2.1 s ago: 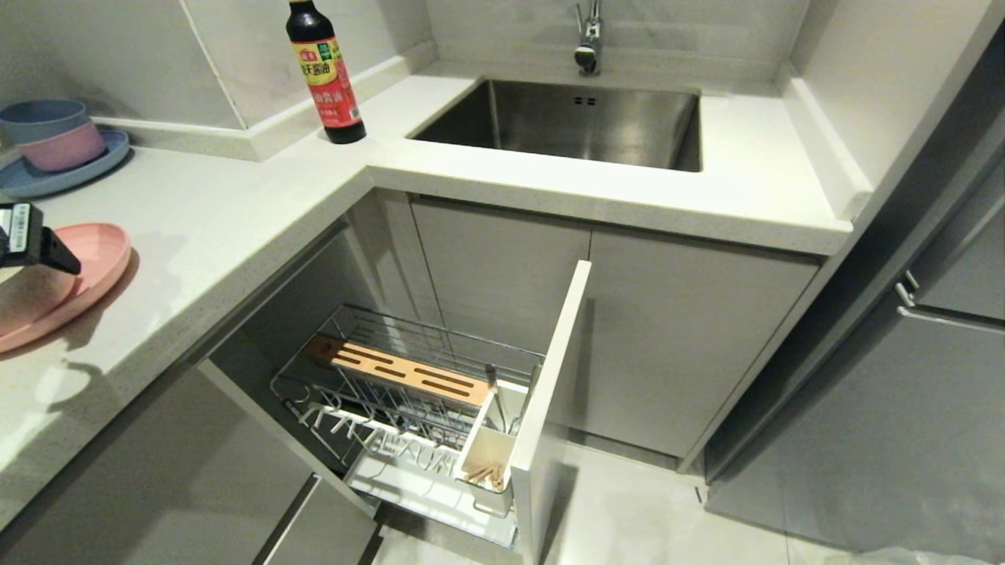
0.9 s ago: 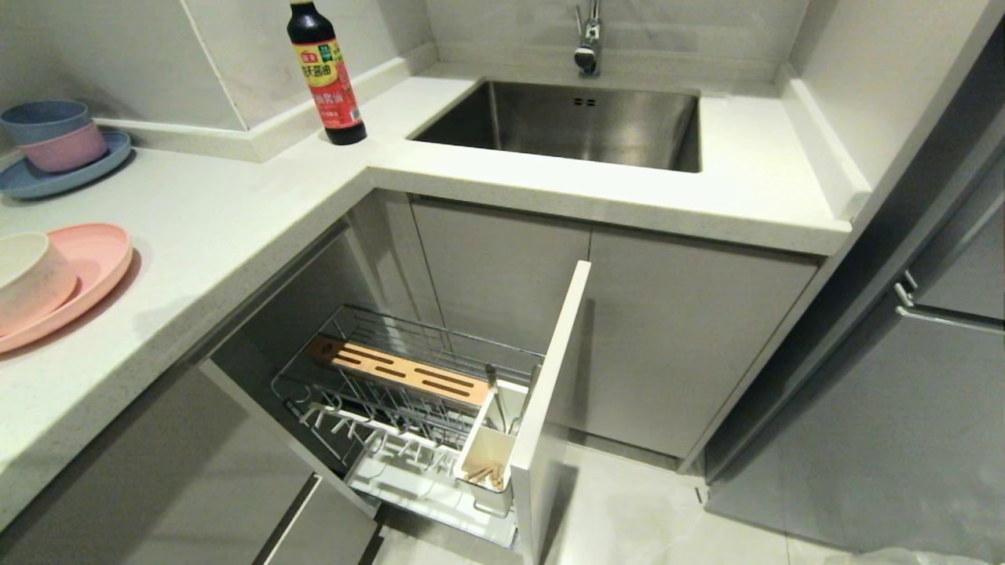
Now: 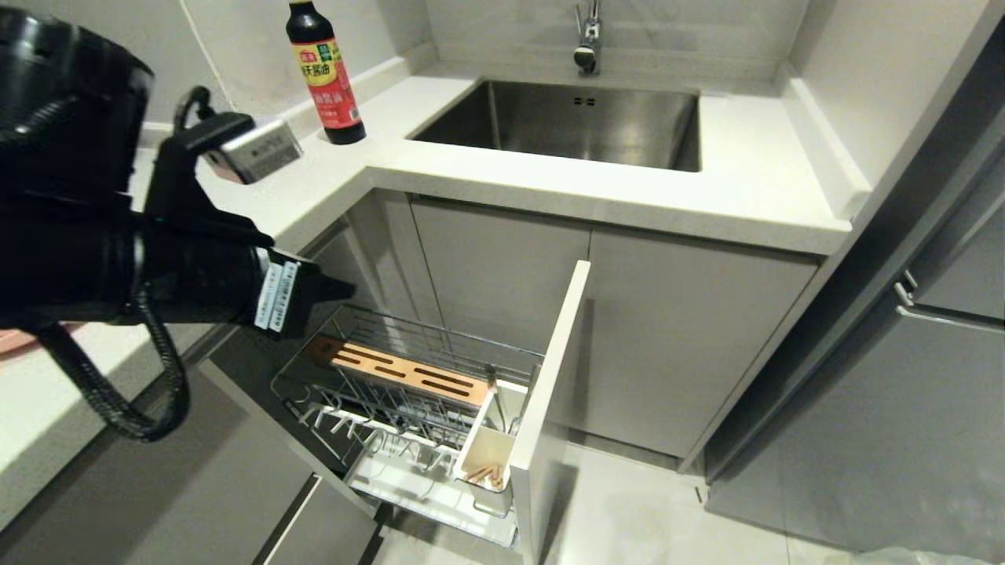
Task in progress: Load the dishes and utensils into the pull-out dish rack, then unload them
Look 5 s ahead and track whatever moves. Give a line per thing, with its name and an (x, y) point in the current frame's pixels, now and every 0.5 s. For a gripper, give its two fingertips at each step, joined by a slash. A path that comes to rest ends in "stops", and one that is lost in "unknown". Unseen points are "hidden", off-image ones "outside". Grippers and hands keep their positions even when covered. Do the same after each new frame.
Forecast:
robot's left gripper: (345, 295)/(346, 295) (400, 333)/(401, 334) (438, 370)/(438, 371) (463, 384)/(464, 385) (473, 376)/(481, 384) (470, 366)/(499, 393) (475, 366)/(512, 401) (474, 367)/(514, 404) (482, 375)/(505, 396) (490, 382)/(495, 386) (485, 374)/(491, 379)

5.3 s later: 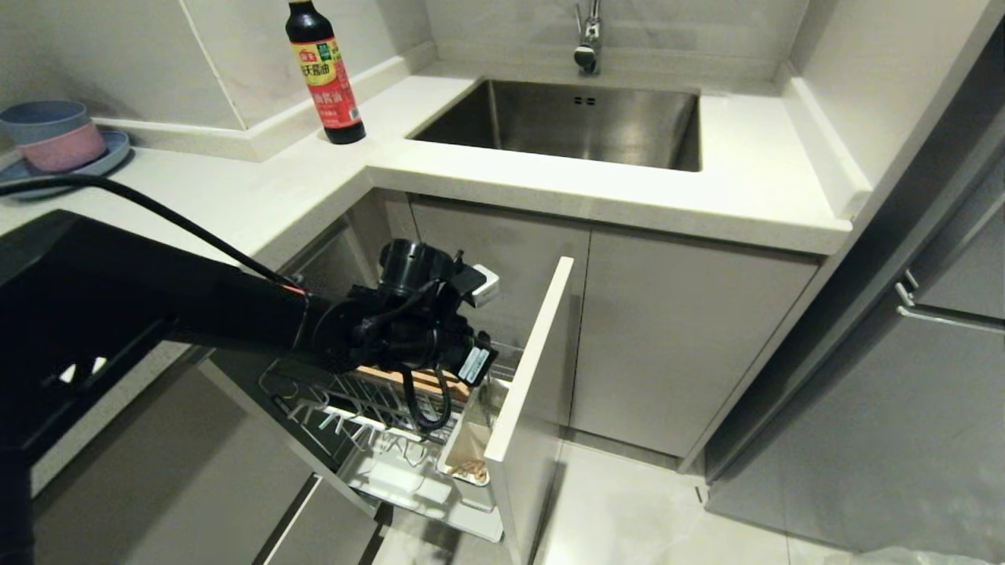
metal spoon: (490, 395) (481, 388) (446, 352) (398, 301) (363, 264) hidden hidden hidden hidden hidden hidden
robot's left gripper: (481, 353)/(487, 358) (469, 338)/(476, 343) (454, 312)/(461, 316) (412, 272)/(420, 276) (304, 199)/(314, 202) (144, 104)/(159, 107) outside outside stops

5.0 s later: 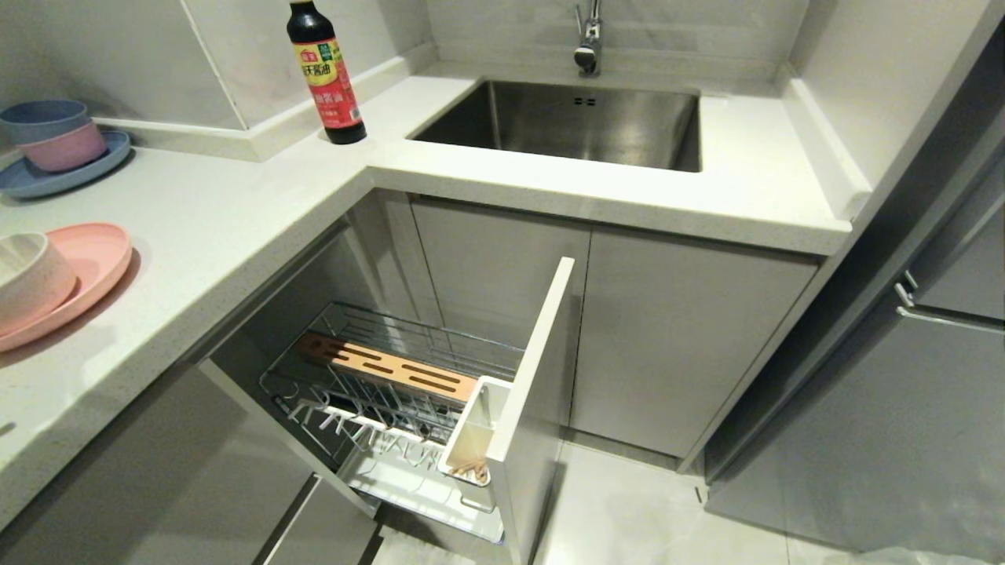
pink plate: (38, 287) (38, 287) (38, 287) (38, 287) (38, 287) (38, 287) (36, 287) (35, 304) stops
cream bowl: (16, 282) (16, 282) (16, 282) (17, 282) (18, 282) (6, 290) (5, 290) (2, 299) stops
robot's left gripper: outside outside outside outside outside outside outside outside/(14, 229) outside/(38, 213) outside/(57, 217) outside/(62, 232)

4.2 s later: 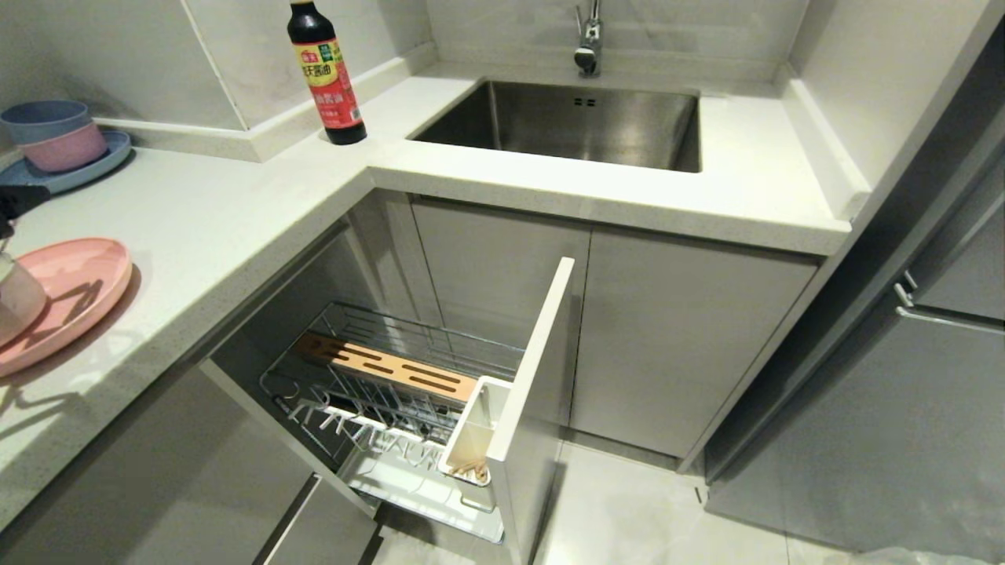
robot's left gripper: outside/(42, 208) outside/(65, 229) outside/(36, 231) outside (90, 133)/(92, 132) (306, 319)/(308, 319) (366, 415)/(367, 414) (399, 454)/(400, 454) (409, 470)/(440, 464) (403, 481)/(462, 469) (397, 487)/(465, 475)

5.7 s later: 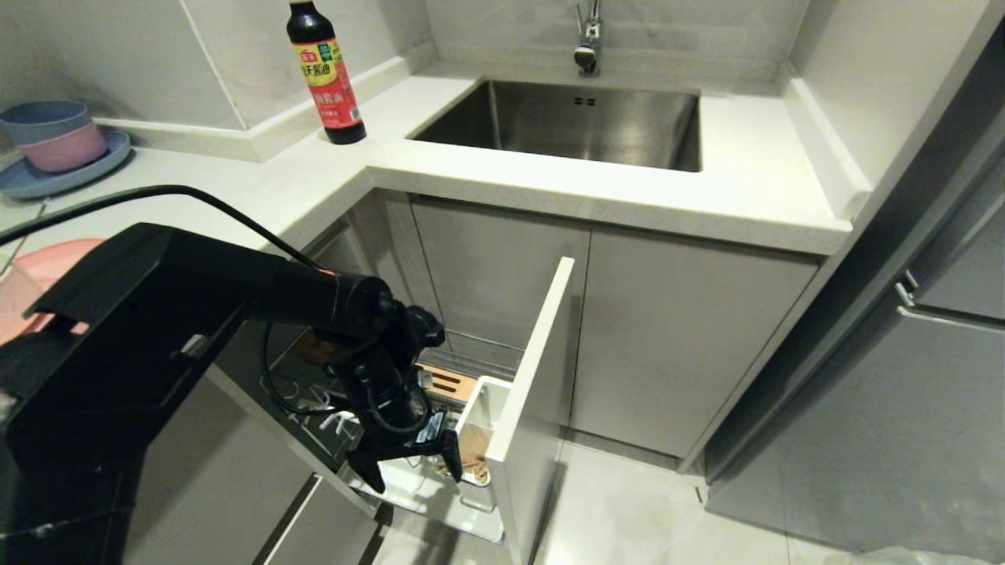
wooden chopstick: (466, 468) (466, 468) (466, 468) (466, 468) (466, 468) (466, 468) (466, 468) (464, 467) (457, 461) (438, 450) (398, 439)
robot's left gripper: (379, 494)/(452, 485) (386, 494)/(459, 485) (389, 498)/(463, 493) (379, 501)/(454, 502) (382, 501)/(456, 502) (397, 492)/(470, 495) (406, 496)/(458, 498) (434, 493)/(439, 493) (438, 486)/(444, 486) (410, 481)/(417, 480) (373, 479)/(381, 478)

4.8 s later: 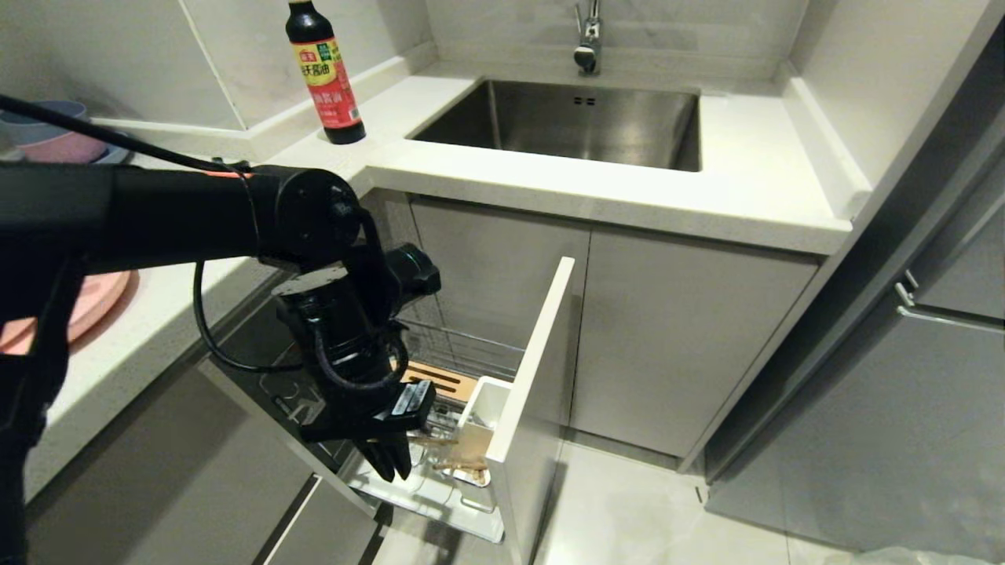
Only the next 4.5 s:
wooden chopstick: (421, 443) (358, 428) (207, 350) (31, 126) hidden hidden hidden hidden hidden hidden
robot's left gripper: (389, 479)/(397, 478) (333, 481)/(342, 480) (164, 433)/(173, 431) outside outside outside outside (2, 226)/(13, 221) (62, 230)/(72, 226) (76, 262)/(85, 258)

